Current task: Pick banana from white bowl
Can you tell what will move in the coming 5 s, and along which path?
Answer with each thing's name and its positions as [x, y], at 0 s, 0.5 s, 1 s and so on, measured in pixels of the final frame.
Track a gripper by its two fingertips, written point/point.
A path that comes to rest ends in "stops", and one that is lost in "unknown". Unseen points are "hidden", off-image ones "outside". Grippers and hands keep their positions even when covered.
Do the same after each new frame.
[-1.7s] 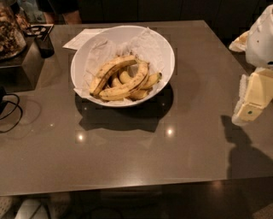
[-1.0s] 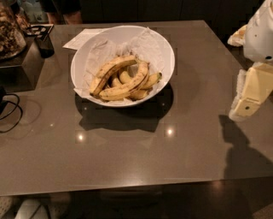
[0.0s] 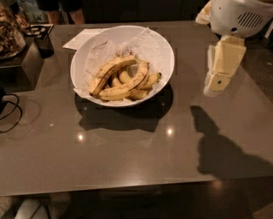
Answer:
robot gripper: [209, 93]/[198, 21] [194, 88]/[180, 22] [178, 83]/[161, 24] [163, 76]/[147, 33] [151, 64]/[145, 53] [145, 64]/[141, 59] [143, 71]/[137, 63] [143, 78]/[135, 64] [144, 80]/[135, 64] [145, 82]/[134, 63] [143, 83]/[134, 71]

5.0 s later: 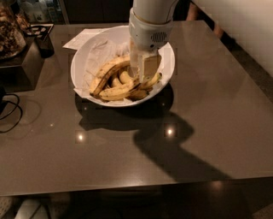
spotted yellow banana: [127, 84] [127, 84] [127, 84] [127, 84] [127, 84] [127, 84] [127, 84] [127, 84] [128, 84] [131, 78] [128, 71]
robot gripper: [143, 83]/[134, 71] [141, 85]/[131, 70] [139, 87]/[128, 71] [139, 89]/[128, 74] [138, 92]/[127, 76] [138, 94]/[128, 79] [138, 96]/[128, 81] [137, 96]/[129, 82] [137, 96]/[130, 84] [139, 91]/[133, 78] [136, 84]/[130, 71]

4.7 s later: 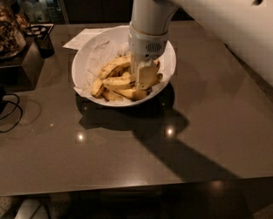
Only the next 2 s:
spotted yellow banana: [133, 77] [126, 68] [120, 59] [113, 54] [105, 56]
robot gripper: [140, 89]/[134, 76] [134, 82]/[128, 68] [128, 74]/[122, 60] [121, 70]/[115, 55] [113, 72]/[108, 57]

